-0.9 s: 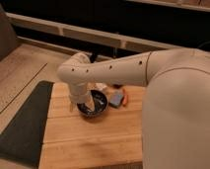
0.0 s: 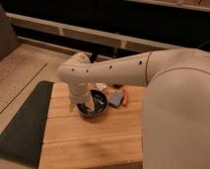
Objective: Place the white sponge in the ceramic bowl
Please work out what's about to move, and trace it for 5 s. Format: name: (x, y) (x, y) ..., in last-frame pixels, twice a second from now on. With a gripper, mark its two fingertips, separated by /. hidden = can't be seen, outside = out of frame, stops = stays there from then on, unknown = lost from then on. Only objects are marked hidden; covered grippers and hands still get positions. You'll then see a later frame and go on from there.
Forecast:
robot's right gripper: (73, 112)/(93, 109) (73, 112)/(93, 109) (73, 112)/(93, 109) (88, 93)/(109, 93) (100, 85)/(121, 87) (113, 88)/(132, 90) (118, 86)/(136, 89) (118, 86)/(136, 89) (114, 90)/(131, 92) (112, 94)/(128, 94) (107, 95)/(123, 95)

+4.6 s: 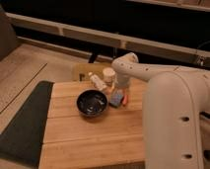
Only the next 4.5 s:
gray sponge: (116, 99) (116, 99) (115, 99) (115, 97) (111, 92) (101, 91) (95, 97) (95, 97) (94, 101) (91, 104)
robot's right gripper: (111, 94)/(128, 94) (107, 96)/(122, 96) (108, 98)/(121, 98) (113, 97)/(115, 96) (112, 89)/(113, 89) (95, 86)/(96, 85) (90, 92)/(94, 91) (84, 93)/(100, 89) (82, 94)/(102, 88) (82, 94)/(102, 88)

